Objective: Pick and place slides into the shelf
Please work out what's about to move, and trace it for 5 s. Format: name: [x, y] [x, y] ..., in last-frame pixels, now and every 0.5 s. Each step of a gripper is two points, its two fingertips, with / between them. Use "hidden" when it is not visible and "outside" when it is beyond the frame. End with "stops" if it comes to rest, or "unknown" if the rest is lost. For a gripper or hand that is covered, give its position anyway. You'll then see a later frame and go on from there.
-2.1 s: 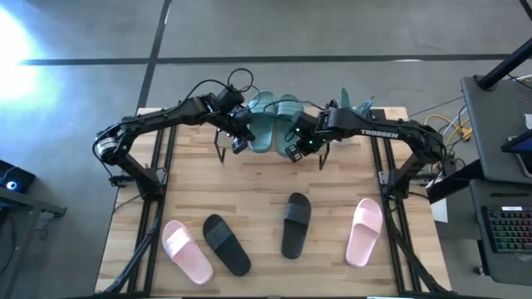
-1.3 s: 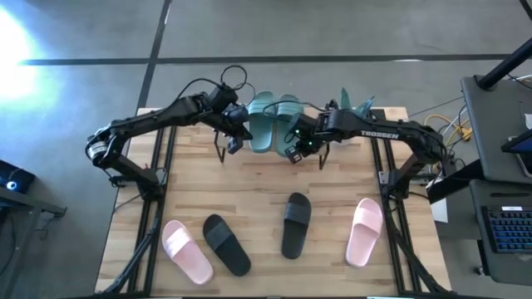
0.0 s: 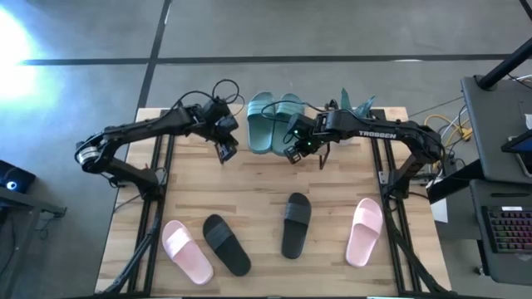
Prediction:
black slide: [296, 225] [296, 225] [296, 225] [296, 225] [296, 225] [296, 225] [296, 225] [296, 224] [295, 222] [294, 221] [296, 210]
robot's left gripper: [237, 143]/[237, 143] [214, 120]/[214, 120] [212, 139]/[212, 139] [217, 148]/[217, 148] [216, 150]/[216, 150] [211, 151]/[211, 151] [205, 171]/[205, 171] [198, 185]/[198, 185] [192, 178]/[192, 178] [198, 179]/[198, 179] [201, 181]/[201, 181]
robot's right gripper: [300, 151]/[300, 151] [302, 150]/[302, 150] [303, 151]/[303, 151] [303, 151]/[303, 151] [304, 154]/[304, 154] [301, 170]/[301, 170] [305, 211]/[305, 211] [301, 229]/[301, 229] [305, 240]/[309, 233] [299, 230]/[302, 219] [298, 202]/[301, 197]

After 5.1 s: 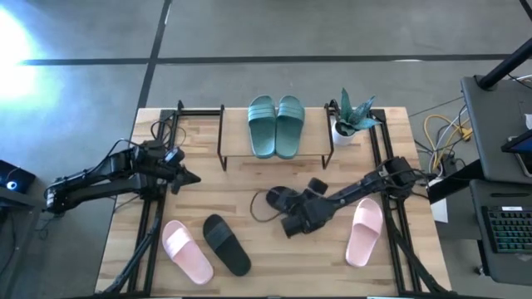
black slide: [297, 207] [298, 205] [298, 205] [302, 196] [305, 187] [310, 184] [315, 184] [316, 184] [315, 182] [313, 177] [313, 177]
robot's right gripper: [301, 198]/[303, 194] [321, 192]/[321, 191] [293, 228]/[293, 228] [277, 220]/[277, 220] [289, 181]/[289, 180] [300, 174]/[300, 174] [295, 172]/[295, 172] [320, 208]/[320, 208] [330, 219]/[330, 219] [318, 208]/[318, 208] [323, 230]/[324, 230]

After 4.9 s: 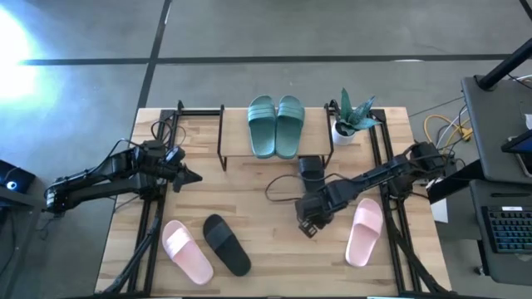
robot's left gripper: [203, 180]/[203, 180] [203, 180]/[203, 180] [203, 180]/[203, 180] [205, 162]/[205, 162] [209, 208]/[209, 208] [186, 221]/[186, 221] [180, 234]/[180, 234] [187, 237]/[187, 237] [188, 251]/[188, 251] [185, 251]/[185, 251] [187, 246]/[187, 246]
robot's right gripper: [317, 225]/[317, 225] [326, 240]/[326, 239] [306, 236]/[312, 229] [291, 226]/[297, 219] [290, 224]/[297, 217] [294, 225]/[300, 217] [296, 227]/[303, 220] [301, 230]/[307, 222] [311, 231]/[314, 222] [314, 230]/[318, 220] [316, 229]/[319, 220]

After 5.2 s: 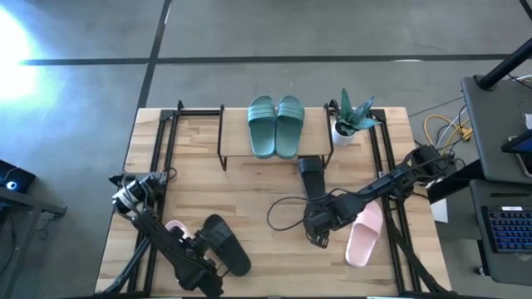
pink slide: [187, 252] [187, 252] [186, 250] [194, 248] [223, 237] [235, 204] [236, 196] [237, 187] stops
robot's left gripper: [188, 245]/[188, 245] [183, 242]/[190, 248] [174, 235]/[180, 241] [180, 234]/[180, 234] [224, 224]/[224, 224] [237, 185]/[237, 185] [242, 171]/[242, 171] [239, 165]/[240, 167] [239, 174]/[240, 181] [241, 176]/[243, 184] [250, 212]/[252, 221]
robot's right gripper: [316, 229]/[319, 220] [316, 229]/[319, 220] [316, 229]/[319, 220] [315, 229]/[319, 220] [313, 226]/[318, 218] [316, 202]/[323, 197] [318, 200]/[325, 194] [318, 200]/[325, 194] [318, 200]/[325, 195] [320, 207]/[327, 201] [341, 234]/[346, 225]

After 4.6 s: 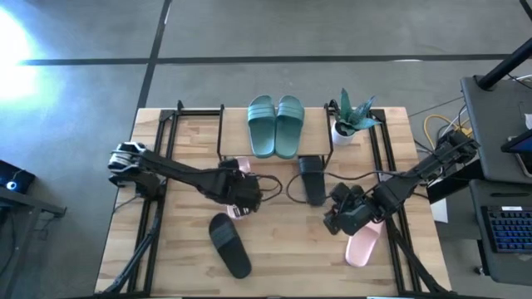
pink slide: [364, 232] [364, 232] [364, 232] [365, 227] [361, 232] [320, 243] [300, 230] [281, 216] [265, 205] stops
robot's left gripper: [243, 181]/[245, 189] [248, 216]/[249, 226] [243, 220]/[246, 229] [237, 222]/[241, 230] [226, 225]/[230, 233] [208, 236]/[214, 243] [200, 244]/[206, 249] [197, 240]/[203, 246] [194, 242]/[201, 247] [200, 246]/[206, 253] [216, 259]/[221, 266]
robot's right gripper: [325, 214]/[332, 207] [348, 235]/[353, 227] [365, 227]/[369, 220] [368, 220]/[372, 214] [365, 220]/[366, 220] [321, 224]/[321, 224] [275, 199]/[275, 199] [267, 188]/[267, 187] [262, 196]/[265, 187] [264, 198]/[267, 185] [292, 204]/[295, 190]

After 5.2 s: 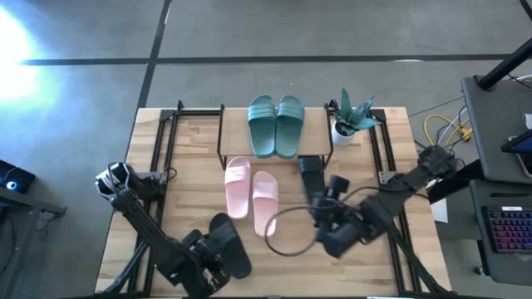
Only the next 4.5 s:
black slide: [229, 245] [229, 245] [230, 245] [230, 244] [229, 247] [236, 244] [257, 231] [278, 217] [291, 208] [290, 206]
robot's left gripper: [220, 252]/[226, 259] [226, 251]/[231, 260] [223, 248]/[228, 255] [219, 238]/[225, 245] [220, 229]/[222, 231] [226, 240]/[226, 240] [280, 207]/[280, 207] [289, 189]/[289, 189] [287, 190]/[288, 190] [286, 186]/[289, 190]
robot's right gripper: [308, 207]/[312, 193] [337, 224]/[343, 211] [342, 226]/[349, 214] [342, 225]/[350, 213] [342, 225]/[350, 213] [341, 223]/[349, 213] [340, 205]/[347, 196] [349, 189]/[354, 181] [347, 185]/[353, 177] [346, 184]/[352, 177]

